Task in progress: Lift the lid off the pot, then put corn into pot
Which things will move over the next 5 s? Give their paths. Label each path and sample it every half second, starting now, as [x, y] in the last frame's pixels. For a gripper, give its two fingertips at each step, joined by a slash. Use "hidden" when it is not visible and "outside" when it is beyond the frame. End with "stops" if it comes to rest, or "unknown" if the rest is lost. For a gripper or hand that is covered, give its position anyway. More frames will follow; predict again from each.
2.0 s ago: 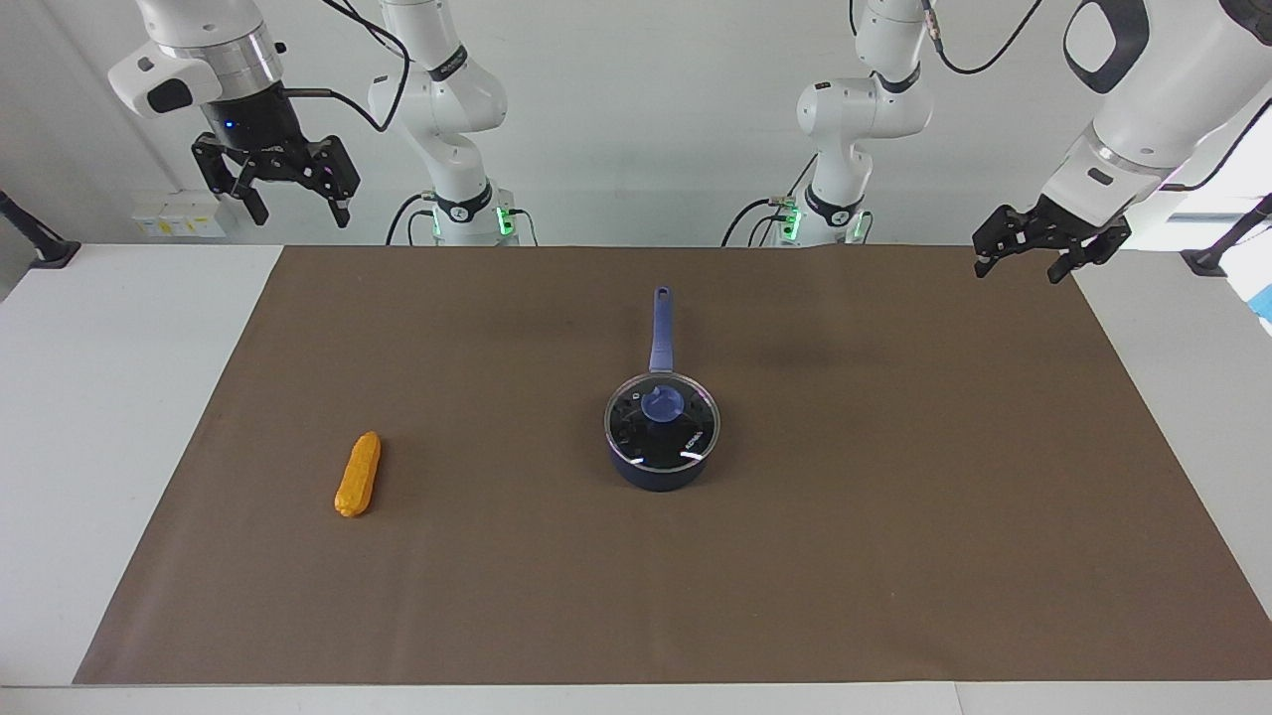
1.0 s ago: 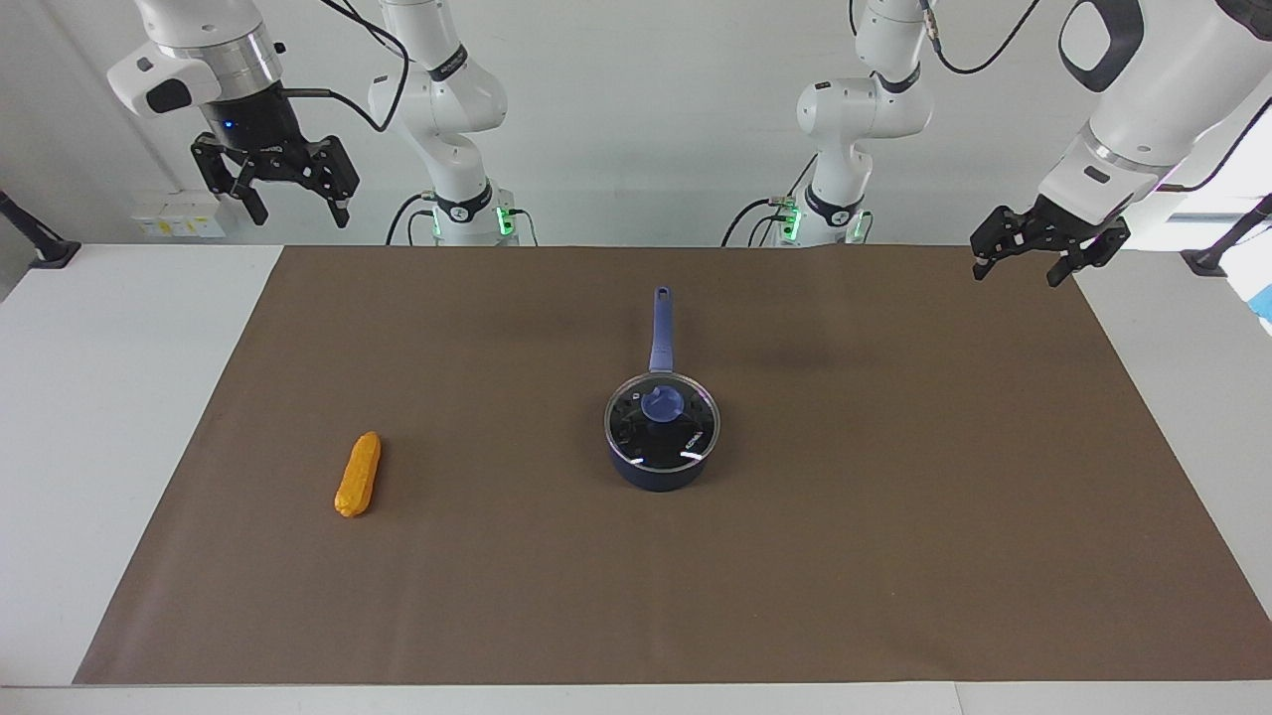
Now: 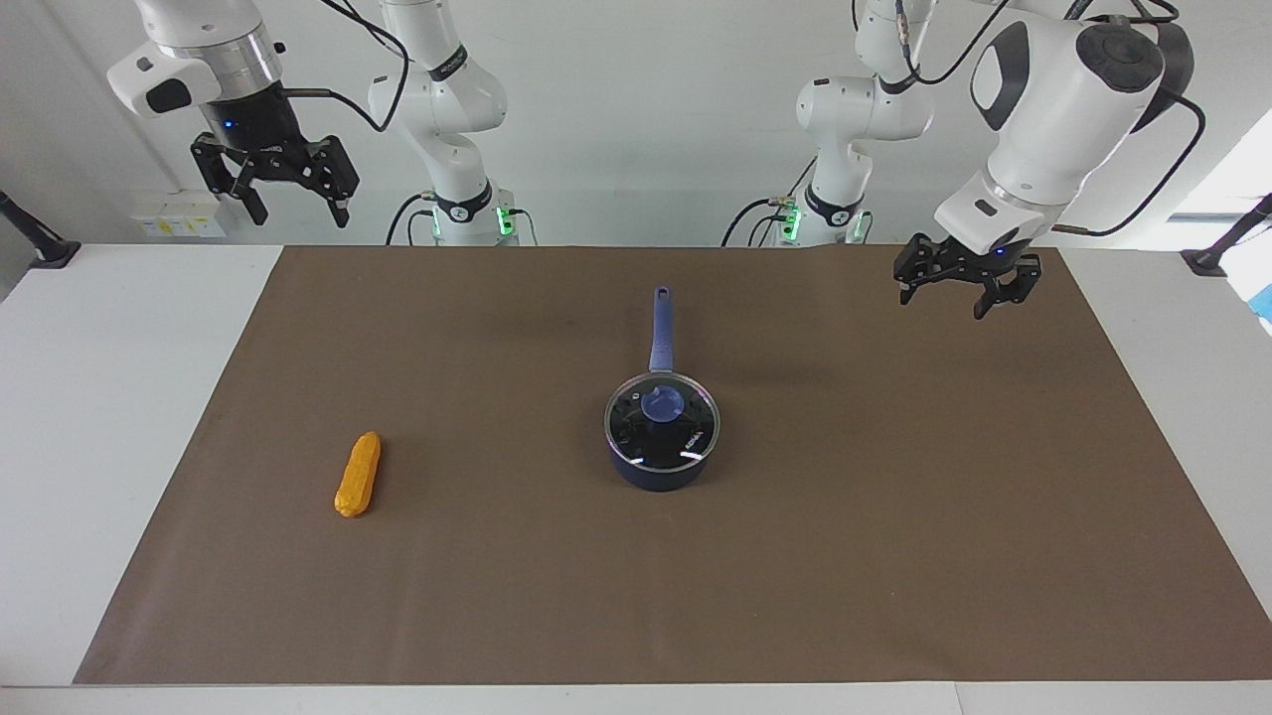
robot's left gripper: [909, 300]/[977, 313] [851, 324]/[917, 338] [773, 349]/[833, 361] [708, 376]/[765, 386] [668, 357]/[728, 367] [633, 361]/[692, 370] [630, 395]/[687, 402] [629, 401]/[687, 408] [630, 406]/[688, 413] [644, 413]/[680, 417] [655, 413]/[692, 416]

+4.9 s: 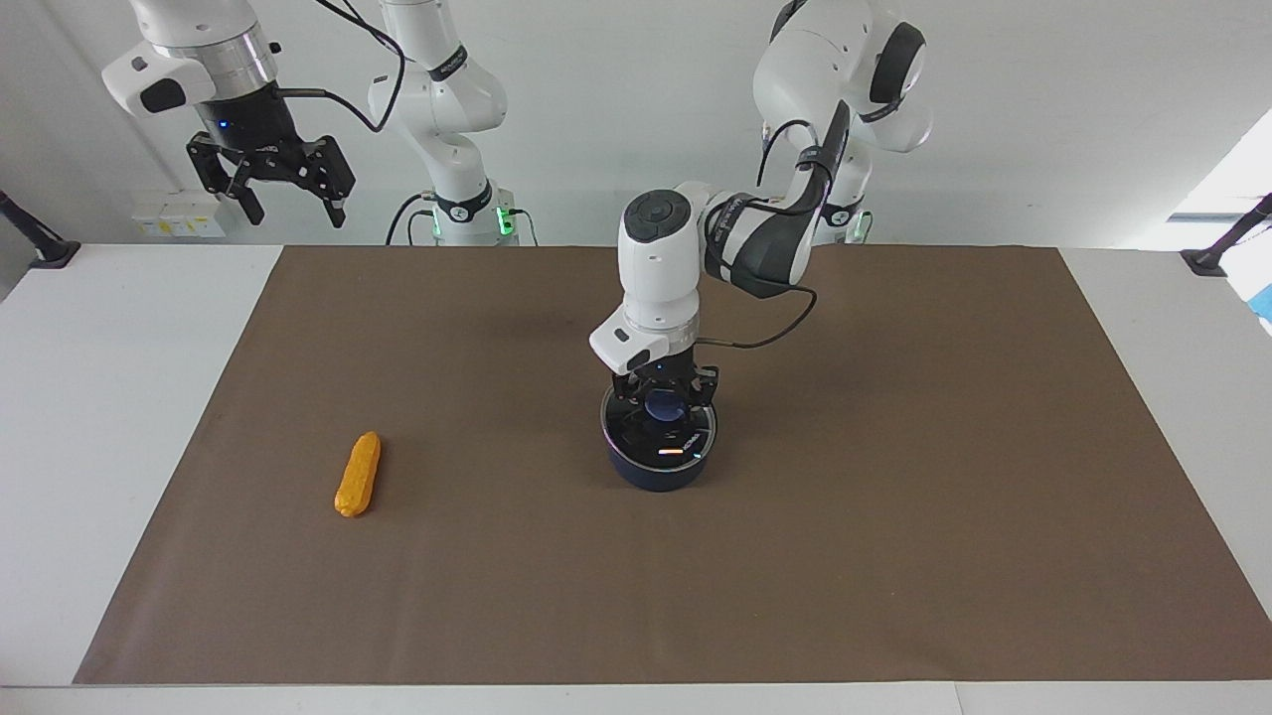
glass lid with blue knob: [660, 421] [706, 415] [796, 419] [850, 422] [889, 423] [901, 423] stops
yellow corn cob: [358, 475] [358, 475] [358, 475] [358, 475] [358, 475] [361, 476] [375, 460] [441, 427] [546, 400] [626, 399] [662, 416]
robot's left gripper: [649, 414]/[686, 418] [697, 404]/[737, 406] [788, 409]/[828, 412] [843, 420]/[882, 427] [887, 413]/[924, 422] [896, 417]/[932, 426] [885, 412]/[938, 426] [890, 416]/[948, 430] [913, 415]/[972, 426] [971, 368]/[1033, 377] [978, 314]/[1039, 316]
robot's right gripper: [260, 219]/[336, 223] [291, 298]/[366, 297] [306, 443]/[375, 431] [310, 490]/[374, 479] [327, 498]/[387, 489] [348, 498]/[375, 494] [357, 486]/[385, 482] [419, 439]/[449, 436] [550, 406]/[578, 404] [618, 399]/[644, 399] [648, 421]/[673, 421]

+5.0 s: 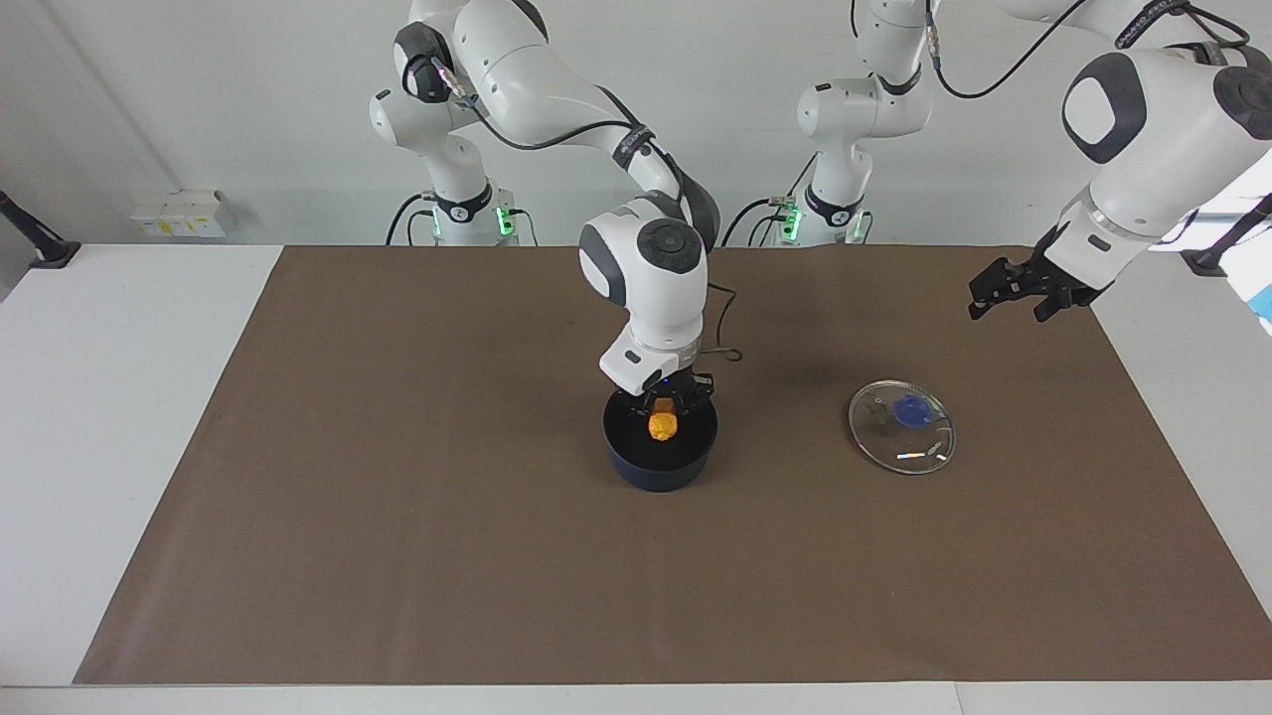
robot's left gripper: [979, 317]/[1040, 319] [990, 277]/[1052, 275] [984, 281]/[1048, 278] [983, 275]/[1051, 275] [986, 274]/[1055, 274] [988, 277]/[1059, 279] [992, 277]/[1063, 280] stops
robot's right gripper: [648, 421]/[673, 421] [650, 432]/[675, 431] [647, 443]/[671, 443] [642, 446]/[681, 446] [635, 439]/[694, 438] [536, 419]/[603, 419] [435, 355]/[507, 357] [333, 268]/[407, 274] [289, 213]/[361, 222] [276, 224]/[350, 230] [278, 214]/[348, 221]

